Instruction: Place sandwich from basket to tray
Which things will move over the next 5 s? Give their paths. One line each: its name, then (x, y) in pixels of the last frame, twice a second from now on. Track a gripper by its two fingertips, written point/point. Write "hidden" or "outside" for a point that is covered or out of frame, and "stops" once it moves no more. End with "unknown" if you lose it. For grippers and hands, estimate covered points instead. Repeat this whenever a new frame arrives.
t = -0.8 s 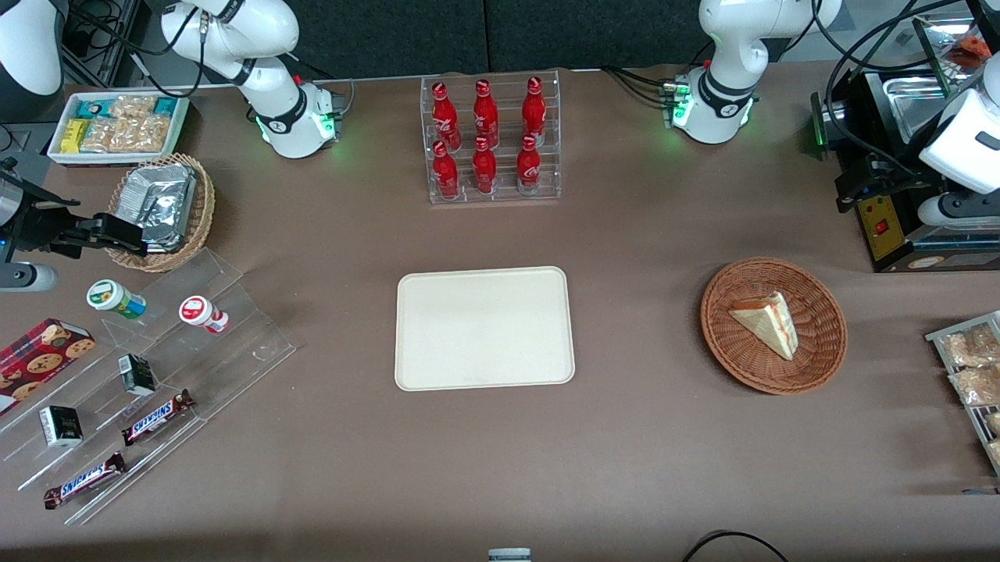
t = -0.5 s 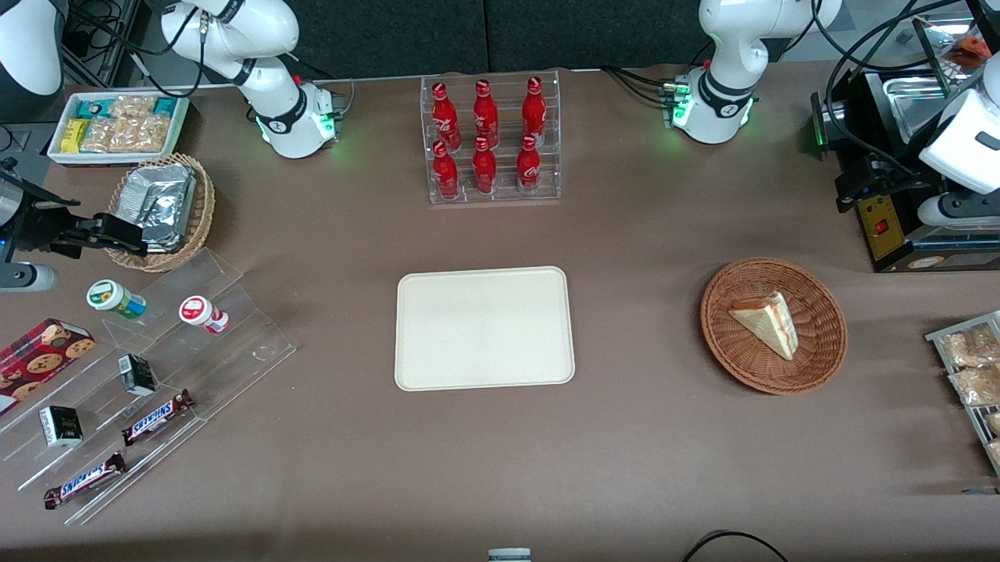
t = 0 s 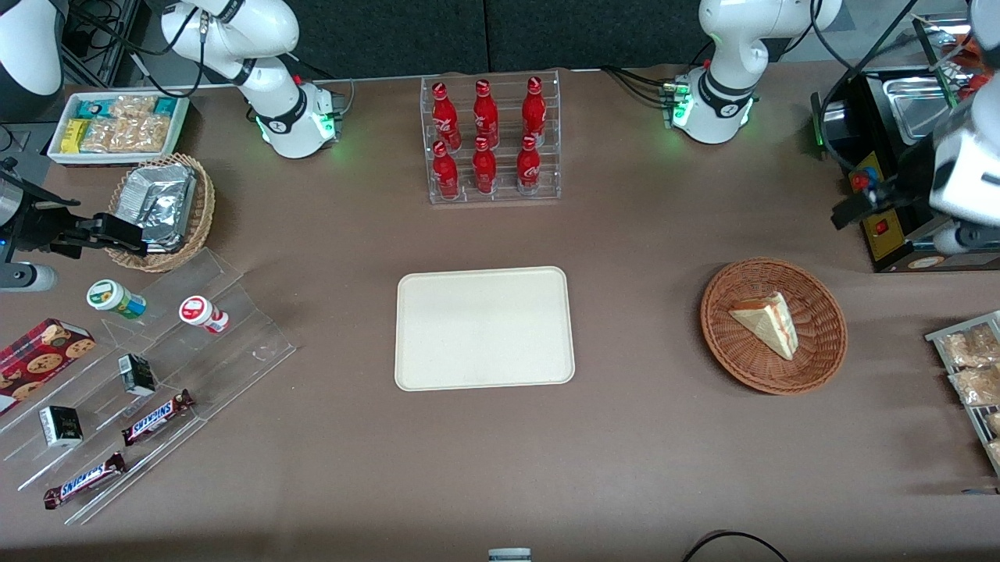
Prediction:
triangular sandwich: (767, 323) (767, 323) (767, 323) (767, 323) (767, 323) (792, 316) (706, 302) (609, 295) (535, 317) (500, 328) (491, 327)
gripper: (838, 222)/(896, 200) (805, 276)/(846, 244) (791, 302)/(822, 270) (769, 323)/(795, 291) (756, 329)/(777, 302) (793, 314)/(801, 304) (712, 302)/(719, 294) (580, 269)/(588, 265) (525, 305)/(533, 304) (499, 315)/(506, 315) (491, 318)/(498, 318)

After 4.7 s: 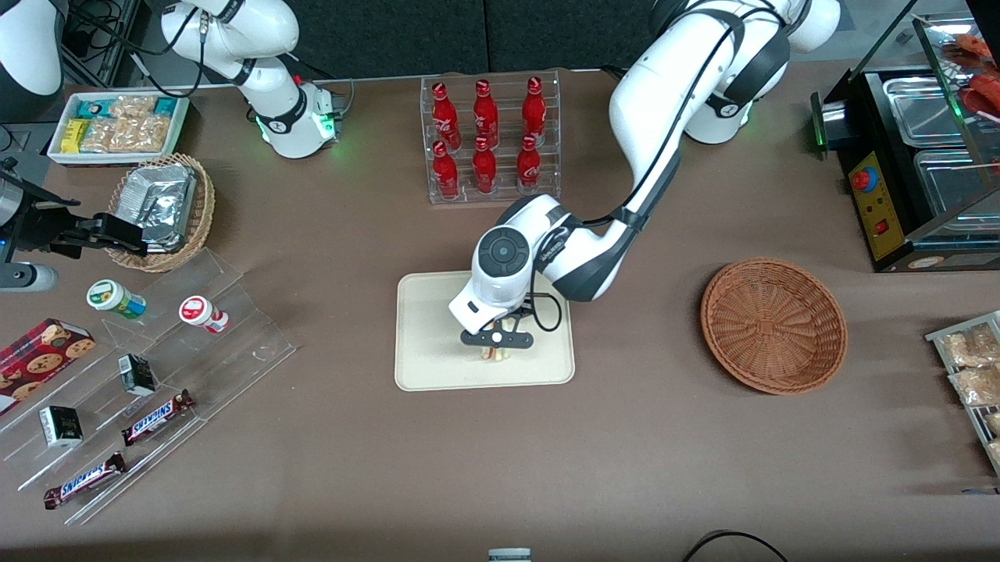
gripper: (495, 317)/(502, 318) (491, 319)/(498, 320) (477, 317)/(503, 317) (543, 321)/(592, 318) (652, 315)/(703, 316) (741, 294)/(792, 296) (827, 249)/(884, 248) (862, 223)/(929, 222) (862, 219)/(931, 217) stops

